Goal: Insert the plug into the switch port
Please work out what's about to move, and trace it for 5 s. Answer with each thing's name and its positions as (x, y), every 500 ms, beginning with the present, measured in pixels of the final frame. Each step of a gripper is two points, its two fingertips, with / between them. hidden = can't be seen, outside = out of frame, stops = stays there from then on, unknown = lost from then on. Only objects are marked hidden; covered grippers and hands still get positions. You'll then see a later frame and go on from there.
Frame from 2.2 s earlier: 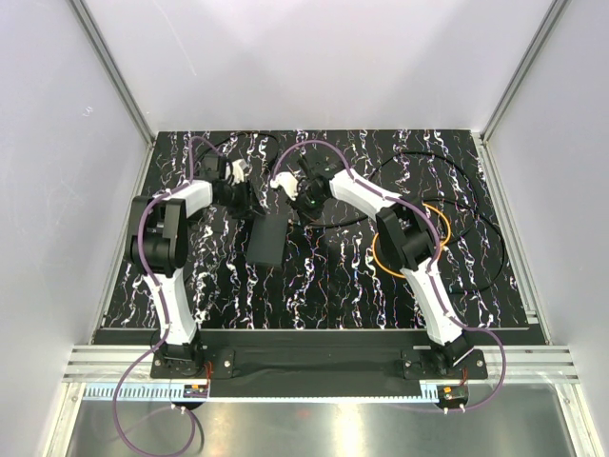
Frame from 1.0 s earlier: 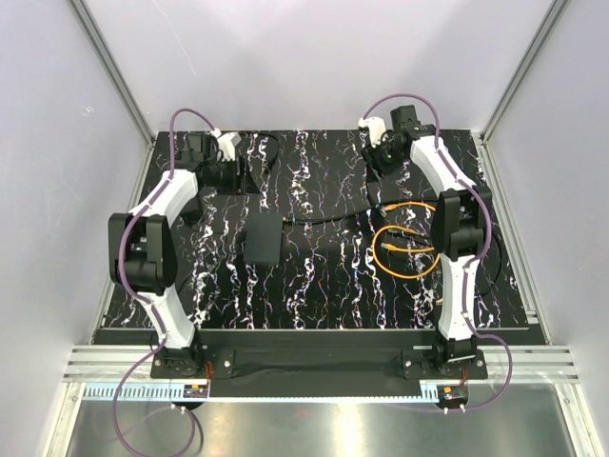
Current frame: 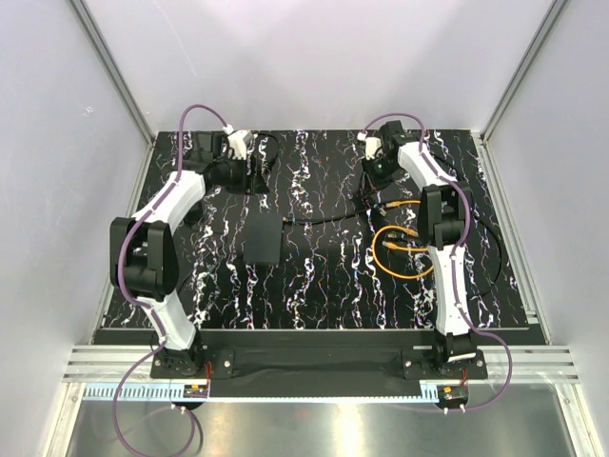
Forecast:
black ethernet cable: (430, 195) (419, 181) (414, 181) (412, 182) (410, 184) (407, 187) (404, 190) (402, 191) (400, 194) stops
orange ethernet cable: (420, 226) (420, 228) (419, 231) (419, 231) (418, 232) (418, 233) (418, 233) (417, 236) (415, 240) stops
left gripper: (269, 189)/(265, 193) (306, 180)/(302, 185) (336, 174)/(332, 178) (343, 167)/(339, 173) (340, 174)/(337, 179) (335, 196)/(332, 198) (327, 212)/(323, 215) (320, 212)/(317, 214) (317, 220)/(314, 222) stops
right gripper: (364, 197)/(368, 198) (346, 139)/(348, 143) (339, 139)/(341, 143) (336, 142)/(338, 145) (333, 141)/(336, 147) (335, 136)/(339, 147) (366, 132)/(372, 144) (387, 143)/(398, 159) (393, 151)/(407, 169) (402, 164)/(416, 176) (412, 178)/(425, 183)

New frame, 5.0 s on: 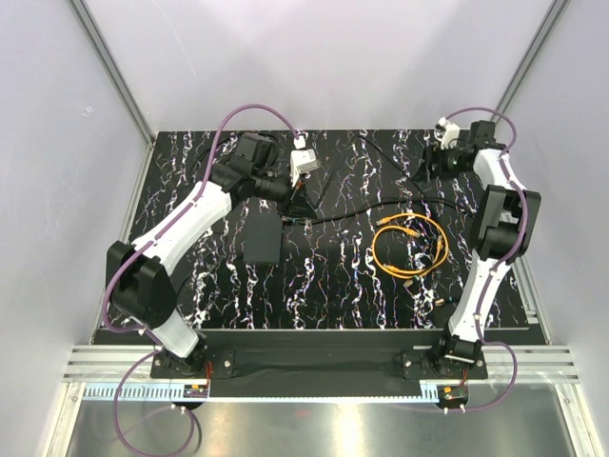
black ethernet cable: (400, 195) (395, 192) (404, 167) (400, 139) (400, 133) (400, 144) (400, 162) (400, 168) (400, 171) stops
orange ethernet cable: (415, 243) (412, 246) (420, 222) (416, 208) stops
left gripper: (317, 216)/(313, 218) (318, 214)/(314, 216) (316, 214)/(312, 216) (314, 212)/(310, 214) (310, 215)/(306, 217) (304, 221)/(301, 223) (304, 234)/(300, 235) (309, 247)/(305, 248) (313, 255)/(309, 256) stops
right gripper: (412, 178)/(425, 183) (416, 186)/(421, 188) (449, 140)/(453, 144) (437, 133)/(442, 136) (444, 133)/(450, 137) (440, 161)/(449, 166) (421, 196)/(433, 203) (399, 201)/(408, 216) (364, 216)/(371, 233) (327, 233)/(334, 248) (318, 236)/(323, 250)

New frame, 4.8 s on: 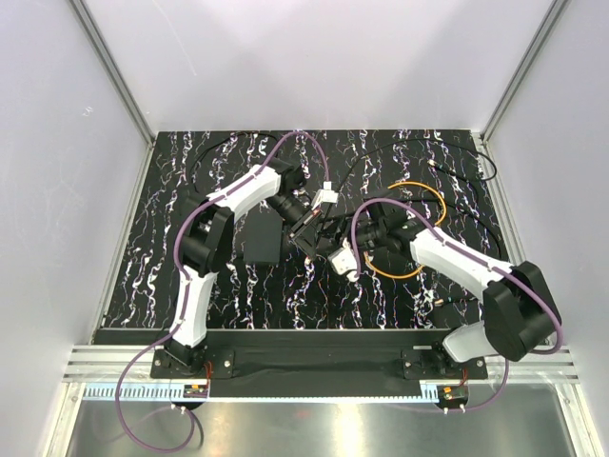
black ethernet cable: (402, 171) (406, 175) (412, 181) (419, 188) (426, 196) stops
left gripper: (315, 255)/(311, 256) (314, 254)/(310, 256) (313, 252)/(308, 255) (310, 248)/(304, 253) (308, 244)/(301, 251) (307, 241)/(299, 249) stops
right gripper: (318, 234)/(324, 251) (318, 238)/(322, 249) (319, 239)/(322, 246) (322, 238)/(324, 244) (324, 237)/(326, 241) (323, 236)/(325, 240) (322, 235)/(324, 239) (321, 234)/(323, 238) (318, 236)/(320, 240) stops

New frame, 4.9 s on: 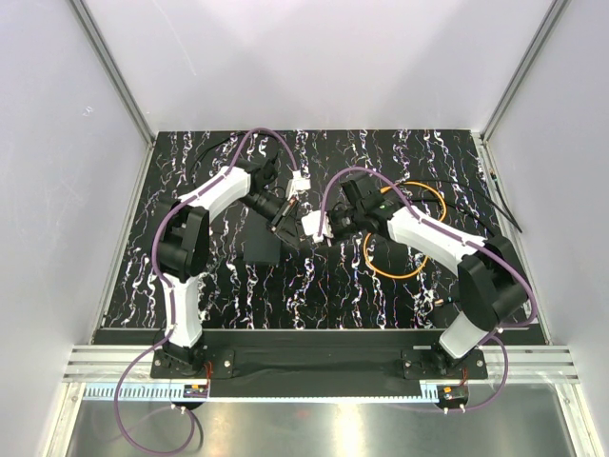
black ethernet cable: (426, 198) (427, 206) (428, 228) (425, 235) (423, 240) (422, 240) (422, 240) (422, 239) stops
left gripper: (304, 239)/(298, 248) (299, 236)/(293, 244) (274, 219)/(268, 223) (267, 221)/(255, 227) (261, 223)/(247, 229) (260, 224)/(245, 229) (260, 224)/(245, 229) (259, 225)/(245, 230) (258, 225)/(244, 230) (256, 223)/(242, 227) (256, 220)/(241, 225)
right gripper: (315, 235)/(317, 239) (313, 233)/(314, 237) (309, 229)/(311, 233) (303, 230)/(305, 234) (297, 231)/(299, 235) (295, 230)/(297, 234) (294, 230)/(296, 234) (293, 230)/(295, 233) (292, 228)/(294, 232) stops

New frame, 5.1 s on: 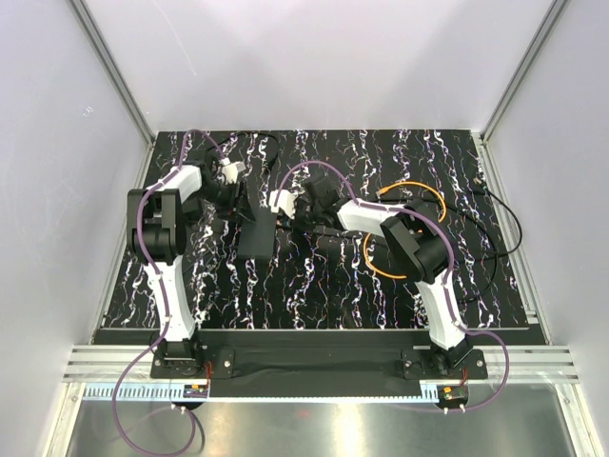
orange ethernet cable: (415, 208) (415, 208) (415, 208) (415, 208) (415, 208) (415, 208) (415, 208) (415, 208) (415, 208) (411, 207) (400, 212)
left gripper: (256, 220)/(241, 225) (256, 219)/(241, 224) (257, 219)/(242, 222) (258, 219)/(241, 222) (257, 217)/(241, 220) (254, 201)/(245, 205) (256, 205)/(250, 208) (260, 209)/(253, 211) (262, 208)/(255, 211) (263, 206)/(256, 209) (262, 202)/(255, 205)
right gripper: (289, 225)/(291, 228) (288, 222)/(290, 226) (287, 221)/(289, 225) (287, 224)/(289, 228) (298, 228)/(302, 233) (365, 224)/(374, 229) (408, 231)/(421, 236) (404, 186)/(415, 189) (391, 185)/(401, 187) (386, 184)/(391, 185) (387, 181)/(392, 183)

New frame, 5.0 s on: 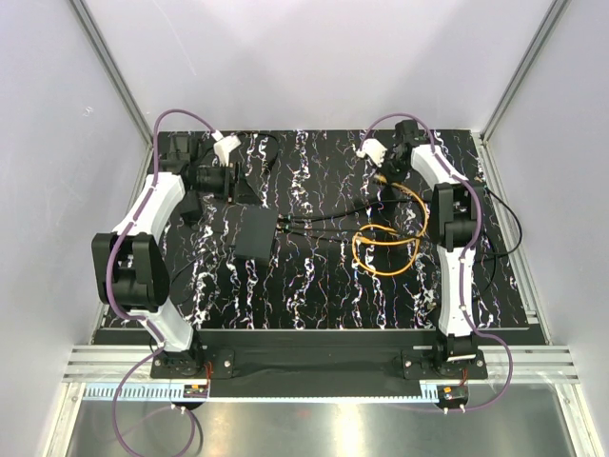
orange ethernet cable: (400, 212) (433, 183) (430, 132) (412, 161) (370, 215) (357, 251) (333, 286) (314, 333) (311, 342) stops
orange ethernet cable: (384, 250) (384, 235) (392, 214) stops
left gripper: (262, 202)/(255, 205) (260, 194)/(254, 198) (257, 180)/(252, 184) (272, 180)/(264, 185) (297, 194)/(283, 202) (303, 193)/(296, 202) (293, 190)/(289, 218) (296, 227)/(286, 245) (288, 287)/(275, 291) (307, 292)/(293, 292) (318, 294)/(305, 290)
right gripper: (387, 181)/(392, 183) (417, 126)/(422, 129) (426, 94)/(430, 98) (407, 120)/(410, 124) (371, 164)/(374, 168) (353, 193)/(355, 197) (340, 214)/(345, 217) (334, 243)/(345, 245) (349, 262)/(361, 263) (366, 251)/(376, 252) (368, 251)/(379, 252)

